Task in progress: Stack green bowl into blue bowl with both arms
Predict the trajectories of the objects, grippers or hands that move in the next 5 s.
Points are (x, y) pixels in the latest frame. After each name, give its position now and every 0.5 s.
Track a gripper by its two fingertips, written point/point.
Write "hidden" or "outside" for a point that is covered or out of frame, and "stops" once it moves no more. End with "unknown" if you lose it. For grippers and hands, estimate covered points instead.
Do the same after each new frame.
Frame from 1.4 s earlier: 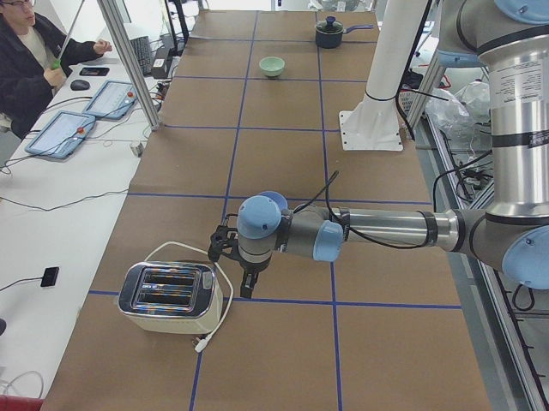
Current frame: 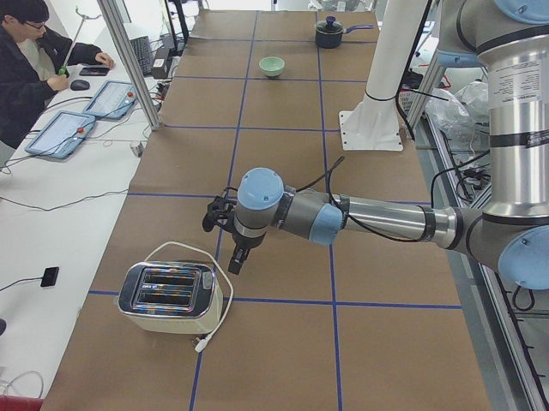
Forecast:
blue bowl: hidden hidden hidden (270, 207) (270, 207) (270, 207) (267, 190) (265, 158) (270, 123) stops
robot's left gripper: (237, 270)/(249, 242) (216, 237)/(234, 213) (221, 220)/(241, 199) (246, 226)/(258, 205) (258, 232)/(267, 213) (262, 228)/(267, 218) (265, 207)/(266, 206) (256, 163)/(256, 162) (264, 134)/(264, 133) stops
robot's right gripper: (277, 6)/outside (268, 5)/outside (267, 9)/(263, 2) (267, 22)/(265, 16) stops

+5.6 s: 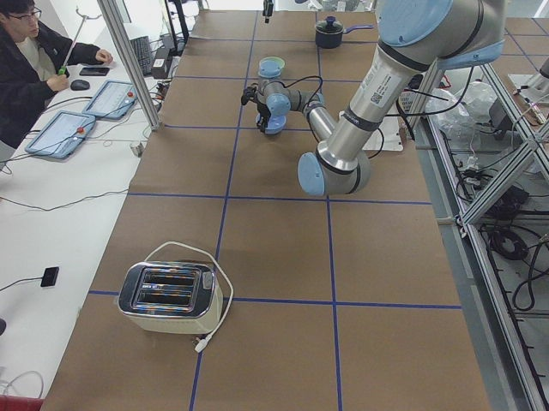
green bowl: (272, 66) (272, 66) (272, 66) (272, 66) (272, 66) (270, 68) (264, 72) (258, 76) (260, 88) (266, 103) (272, 118)
robot's left gripper: (262, 132)/(265, 127) (248, 135)/(256, 121) (216, 169)/(230, 154) (210, 242)/(225, 214) (229, 316)/(243, 283) (233, 323)/(246, 290) (242, 328)/(253, 294) (251, 328)/(255, 293) stops
robot's right gripper: (267, 25)/(265, 18) (267, 30)/(266, 24) (269, 47)/(268, 40) (273, 58)/(271, 51) (273, 63)/(271, 57) (272, 63)/(272, 61) (267, 62)/(267, 62) (256, 65)/(256, 65) (263, 89)/(263, 89) (270, 107)/(271, 106) (273, 111)/(273, 110)

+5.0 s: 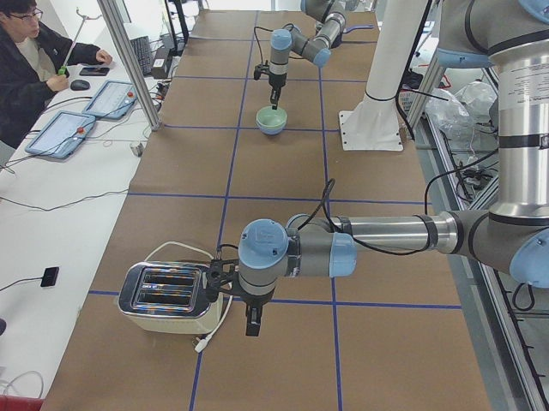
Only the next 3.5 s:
robot's left gripper: (251, 327)/(254, 292) (251, 328)/(255, 292) (252, 328)/(255, 293) (253, 328)/(256, 293) (251, 311)/(253, 278) (250, 298)/(253, 267) stops
robot's right gripper: (273, 111)/(273, 110) (273, 111)/(273, 111) (270, 112)/(272, 108) (253, 96)/(258, 87) (238, 59)/(240, 50) (249, 25)/(249, 17) (275, 11)/(275, 3) (283, 10)/(284, 2)

